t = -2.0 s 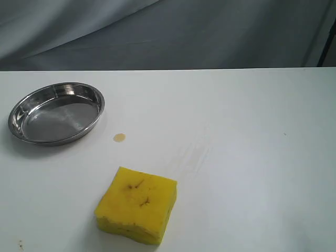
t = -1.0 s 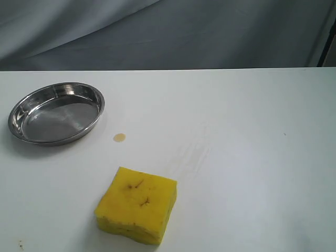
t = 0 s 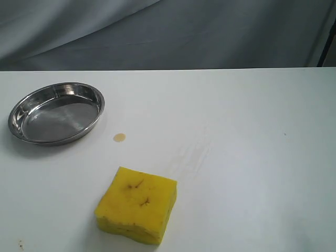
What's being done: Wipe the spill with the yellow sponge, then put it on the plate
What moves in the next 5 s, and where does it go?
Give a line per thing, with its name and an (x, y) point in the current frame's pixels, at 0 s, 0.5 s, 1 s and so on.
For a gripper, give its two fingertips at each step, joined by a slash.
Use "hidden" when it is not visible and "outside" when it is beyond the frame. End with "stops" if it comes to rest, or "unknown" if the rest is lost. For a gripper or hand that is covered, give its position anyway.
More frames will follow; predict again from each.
yellow sponge: (136, 205) (136, 205) (136, 205) (136, 205) (136, 205) (137, 205) (147, 173) (145, 117) (140, 122) (136, 126) (136, 132)
robot's left gripper: outside outside (60, 211)/(60, 211) (135, 210)/(141, 218) (135, 212)/(155, 232) (143, 220)/(151, 227) (150, 194)/(151, 195) (132, 115)/(133, 116) (146, 126)/(147, 127) (142, 137)/(143, 137) (141, 136)/(142, 137)

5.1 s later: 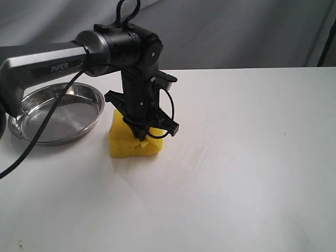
yellow sponge: (136, 133) (128, 165) (164, 211) (149, 174) (128, 156) (124, 152) (124, 152) (131, 139) (136, 126) (132, 149) (147, 184)
robot's left gripper: (143, 135)/(144, 136) (135, 182)/(136, 182) (176, 231)/(176, 232) (151, 174)/(152, 175) (131, 161)/(146, 164) (126, 139)/(145, 144) (105, 134)/(127, 145) (132, 132)/(133, 132) (131, 123)/(132, 123) (128, 153)/(129, 153) (150, 199)/(151, 200)

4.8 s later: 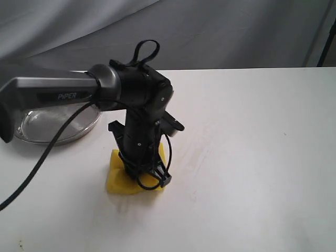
yellow sponge: (136, 170) (164, 206) (110, 170) (92, 164) (145, 203) (175, 225) (171, 221) (166, 217) (161, 209) (123, 169) (113, 149)
robot's left gripper: (136, 179)/(137, 180) (163, 213)/(164, 214) (106, 170)/(107, 170) (90, 162)/(91, 162) (165, 212)/(166, 213) (172, 219)/(173, 220) (107, 169)/(108, 169) (118, 175)/(119, 176) (162, 213)/(162, 214) (107, 167)/(108, 167) (104, 156)/(104, 156)

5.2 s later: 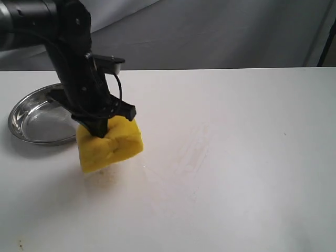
yellow sponge: (109, 141) (67, 114) (61, 103) (66, 109) (65, 113) stops
robot's left gripper: (101, 133)/(102, 133) (46, 98)/(47, 98) (59, 92)/(60, 92) (51, 94)/(73, 95) (52, 79)/(62, 79) (32, 75)/(32, 75) outside outside outside outside outside

